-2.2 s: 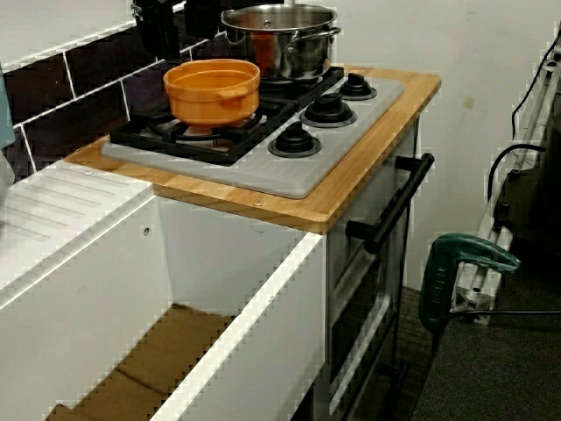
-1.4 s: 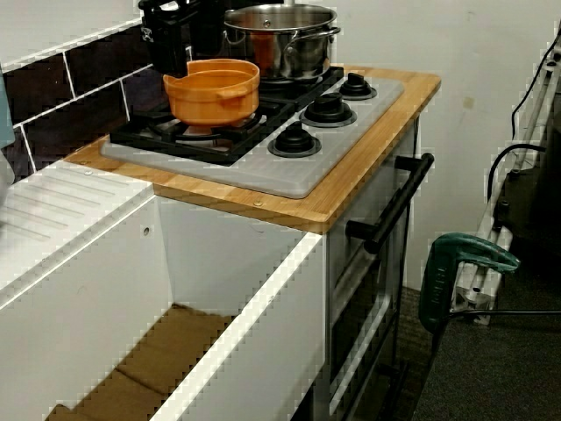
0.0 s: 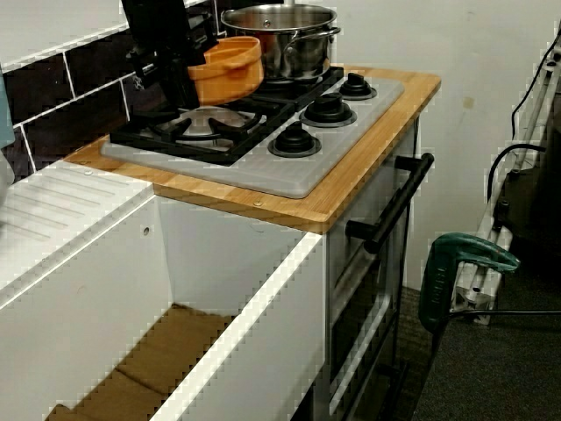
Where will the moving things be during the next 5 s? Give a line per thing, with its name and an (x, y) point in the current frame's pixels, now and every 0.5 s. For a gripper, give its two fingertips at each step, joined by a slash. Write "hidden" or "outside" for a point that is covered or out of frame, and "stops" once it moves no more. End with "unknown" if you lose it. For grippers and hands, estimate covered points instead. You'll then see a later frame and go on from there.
orange pot: (217, 72) (221, 28) (224, 2) hidden hidden hidden hidden hidden hidden hidden hidden
black robot gripper: (187, 107)/(193, 98) (185, 60)/(192, 52) (183, 32)/(191, 24) outside outside outside outside outside outside outside outside

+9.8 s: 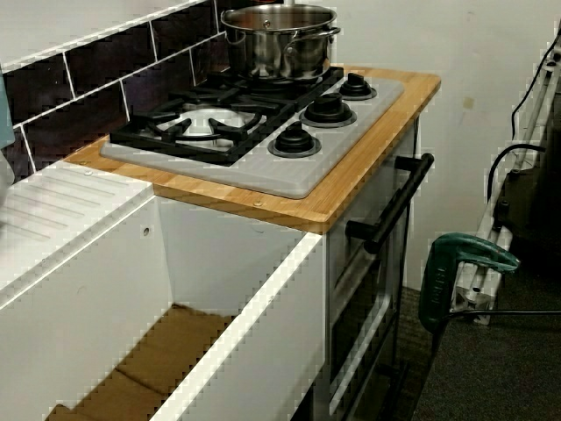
orange pot: (263, 0) (262, 0) (257, 0) (247, 0) (238, 0) (228, 3) (219, 19) (210, 35) (210, 60) (213, 83) (213, 89)
black robot gripper: outside outside outside outside outside outside outside (181, 63)/(188, 56) (185, 85)/(192, 78) (188, 109)/(196, 101) (188, 109)/(201, 98)

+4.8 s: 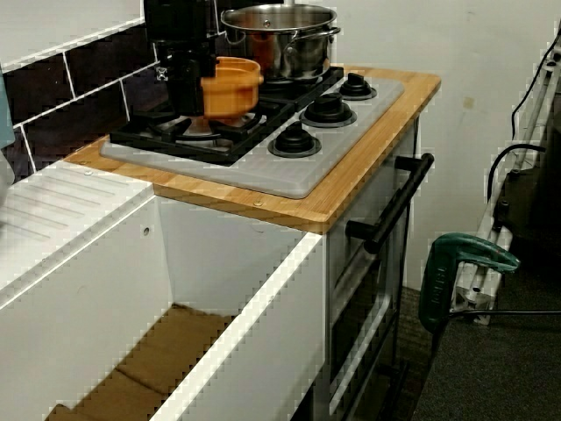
black robot gripper: (188, 115)/(199, 105) (186, 100)/(204, 87) (184, 85)/(210, 69) outside outside outside outside outside (273, 11)/(302, 5) (272, 19)/(302, 12) (272, 27)/(302, 18)

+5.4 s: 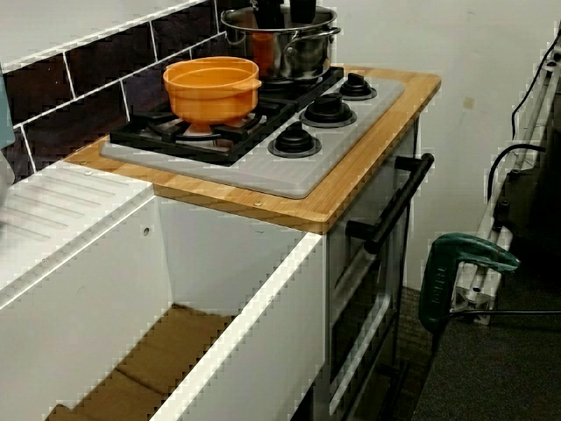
black robot gripper: (272, 33)/(302, 23) (280, 36)/(312, 26) (286, 41)/(315, 32) (287, 45)/(313, 37) (272, 46)/(298, 38) (257, 47)/(282, 38) outside outside outside outside outside

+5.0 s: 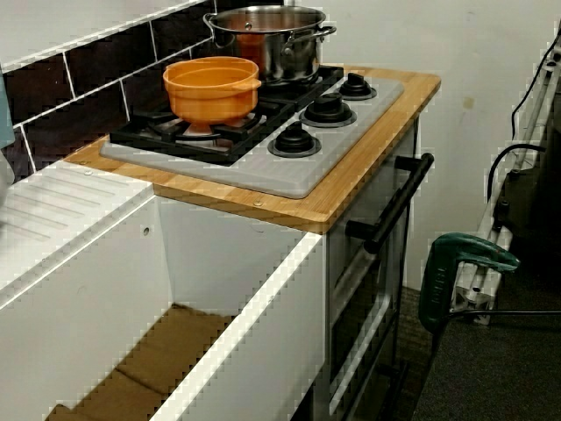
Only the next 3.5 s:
black robot gripper: outside outside (197, 8)/(231, 0) (203, 16)/(236, 7) (214, 29)/(245, 18) (224, 42)/(253, 28) (233, 48)/(253, 37) (241, 52)/(250, 45)

